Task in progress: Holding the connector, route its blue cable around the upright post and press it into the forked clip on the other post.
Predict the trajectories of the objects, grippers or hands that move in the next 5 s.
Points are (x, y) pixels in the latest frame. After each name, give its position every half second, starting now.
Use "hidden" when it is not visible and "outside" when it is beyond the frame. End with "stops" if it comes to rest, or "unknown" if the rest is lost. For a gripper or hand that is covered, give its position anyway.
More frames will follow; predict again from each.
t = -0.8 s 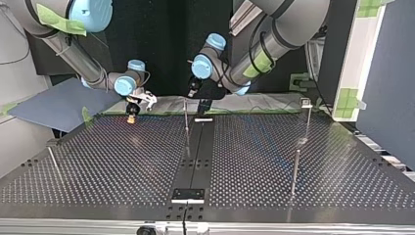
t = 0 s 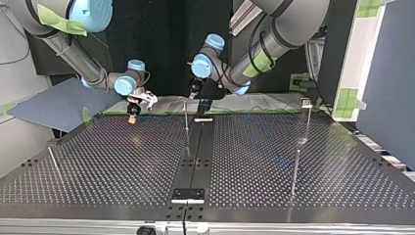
robot's left gripper: (192, 94) (192, 94) (195, 94) (200, 96) (202, 91) (205, 85) (212, 76) (220, 65) (226, 60) (227, 61) (229, 60)

